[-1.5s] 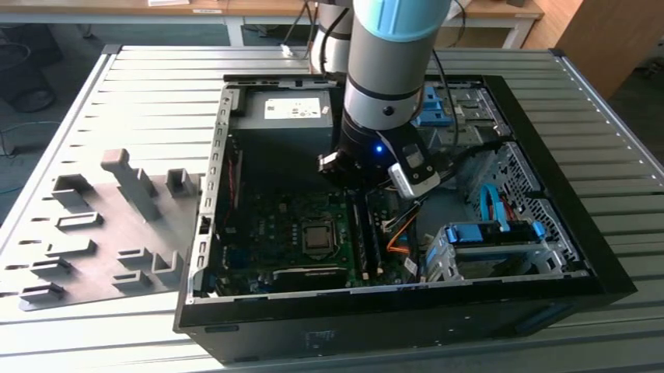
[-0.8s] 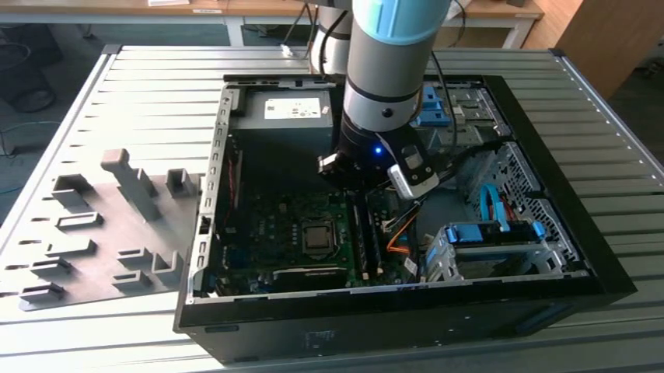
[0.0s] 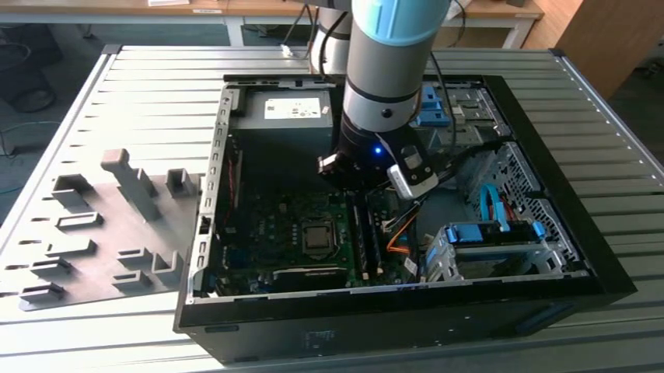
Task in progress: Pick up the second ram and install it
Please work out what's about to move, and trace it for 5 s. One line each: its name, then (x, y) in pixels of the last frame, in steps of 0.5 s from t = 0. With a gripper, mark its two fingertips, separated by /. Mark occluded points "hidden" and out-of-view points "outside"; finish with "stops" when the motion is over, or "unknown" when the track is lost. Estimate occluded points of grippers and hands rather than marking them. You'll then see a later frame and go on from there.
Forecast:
gripper: (360, 201)/(360, 201) (360, 201)/(360, 201) (360, 199)/(360, 199) (361, 198)/(361, 198) (362, 206)/(362, 206) (365, 217)/(364, 217) (367, 230)/(366, 230) (368, 242)/(368, 242) (368, 247)/(368, 247) stops

